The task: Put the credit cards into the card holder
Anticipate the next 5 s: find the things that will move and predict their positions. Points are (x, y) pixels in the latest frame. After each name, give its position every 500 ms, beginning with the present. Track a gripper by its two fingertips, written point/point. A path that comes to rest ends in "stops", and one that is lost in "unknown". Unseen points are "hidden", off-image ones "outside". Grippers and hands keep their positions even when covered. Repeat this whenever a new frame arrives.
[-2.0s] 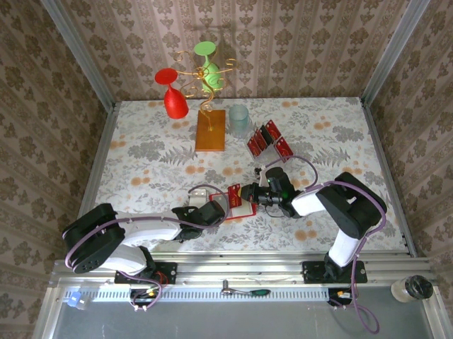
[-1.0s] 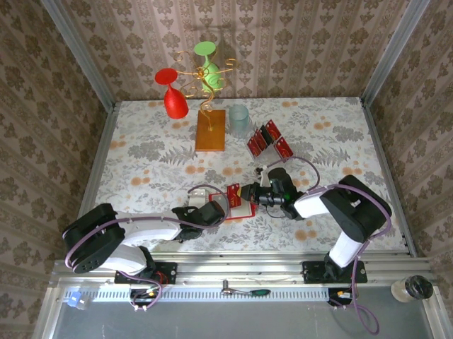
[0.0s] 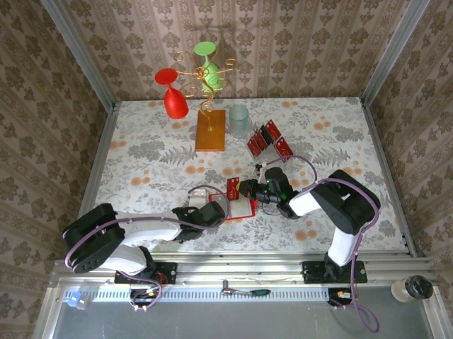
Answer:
red credit card: (233, 189) (233, 190) (234, 192) (234, 196) (234, 200) (235, 203) stops
robot's right gripper: (237, 186)/(237, 186) (237, 186)/(237, 186) (238, 189)/(238, 189) (238, 194)/(238, 194) (238, 199)/(239, 199) (239, 201)/(239, 201) (239, 203)/(239, 203) (237, 203)/(237, 203) (237, 196)/(242, 197) (241, 199)/(245, 200) (239, 194)/(243, 195)

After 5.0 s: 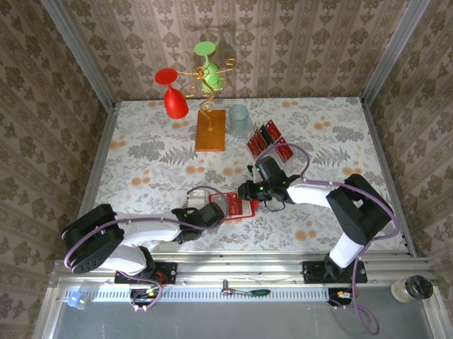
red credit card: (235, 204) (235, 204) (233, 206) (231, 208) (230, 208) (228, 207) (225, 206) (225, 206) (223, 206) stops
robot's left gripper: (186, 211)/(211, 211) (186, 211)/(211, 211) (186, 211)/(211, 211) (186, 211)/(211, 211) (186, 212)/(211, 211) (186, 210)/(211, 209) (181, 210)/(206, 208) (180, 212)/(205, 211) (181, 211)/(206, 210) (182, 211)/(206, 210) (178, 207)/(203, 205)
robot's right gripper: (238, 194)/(243, 194) (241, 198)/(243, 198) (240, 199)/(241, 199) (234, 200)/(238, 201) (233, 202)/(235, 202) (228, 208)/(229, 208) (227, 204)/(228, 204) (229, 201)/(230, 201) (229, 203)/(230, 203) (224, 202)/(224, 202) (227, 199)/(228, 199)

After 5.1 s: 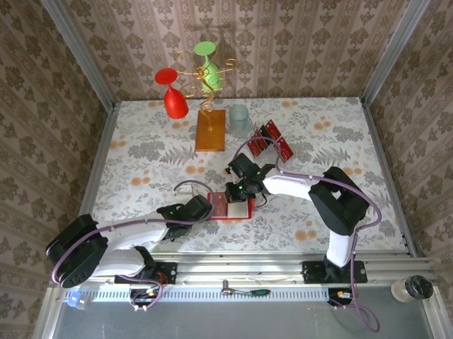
robot's left gripper: (177, 208)/(202, 205) (176, 211)/(201, 209) (177, 211)/(201, 209) (177, 211)/(202, 208) (177, 211)/(202, 208) (177, 211)/(202, 208) (177, 211)/(202, 208) (182, 202)/(207, 199) (199, 201)/(224, 202) (202, 202)/(227, 203) (203, 205)/(228, 207)
robot's right gripper: (228, 199)/(228, 199) (228, 200)/(228, 200) (226, 200)/(226, 200) (225, 199)/(225, 199) (227, 201)/(228, 201) (224, 205)/(225, 205) (224, 206)/(224, 206) (234, 192)/(235, 192) (239, 194)/(240, 194) (237, 197)/(237, 197) (235, 198)/(235, 198)

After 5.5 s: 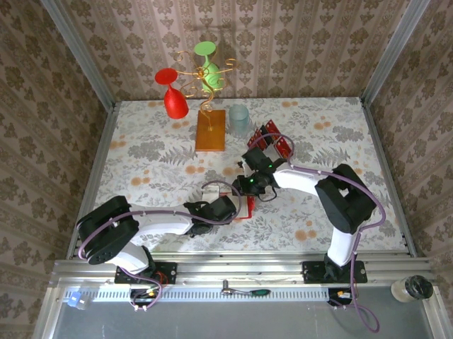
robot's left gripper: (201, 207)/(225, 208) (201, 208)/(224, 209) (201, 208)/(224, 209) (200, 202)/(225, 202) (184, 198)/(210, 195) (178, 200)/(204, 196) (179, 201)/(204, 198) (180, 202)/(205, 199) (182, 202)/(207, 200) (184, 205)/(209, 204) (184, 205)/(209, 204)
robot's right gripper: (234, 193)/(241, 193) (236, 194)/(243, 195) (234, 193)/(240, 194) (232, 197)/(238, 198) (222, 194)/(228, 195) (213, 198)/(220, 198) (215, 192)/(221, 193) (225, 201)/(226, 201) (222, 201)/(223, 202) (222, 195)/(226, 196) (250, 203)/(258, 202)

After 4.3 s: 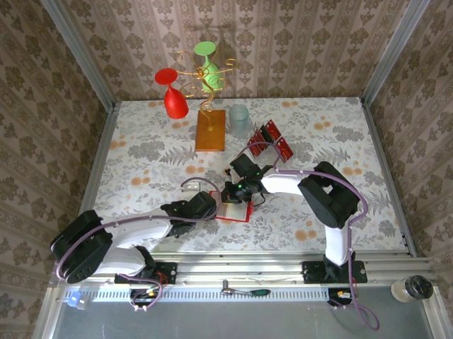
robot's right gripper: (222, 201)/(223, 201) (236, 193)/(243, 193) (257, 205)/(257, 205) (257, 200)/(262, 199) (266, 142)/(274, 143) (262, 141)/(267, 140) (262, 130)/(268, 129) (264, 132)/(270, 131) (265, 135)/(269, 134) (264, 133)/(267, 132) (265, 131)/(265, 131)

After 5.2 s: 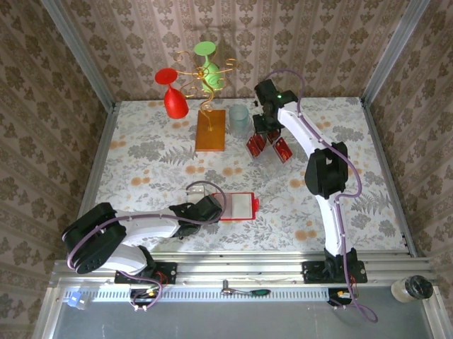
black credit card: (261, 137) (259, 137) (250, 161) (238, 191) (230, 196) (227, 199) (227, 200) (227, 198) (229, 197) (232, 197) (235, 196)
robot's right gripper: (264, 130)/(264, 129) (262, 134)/(263, 133) (260, 141)/(260, 141) (241, 188)/(241, 188) (232, 194)/(232, 194) (230, 197)/(231, 197) (230, 197)/(231, 197) (230, 196)/(231, 196) (238, 196)/(238, 196) stops

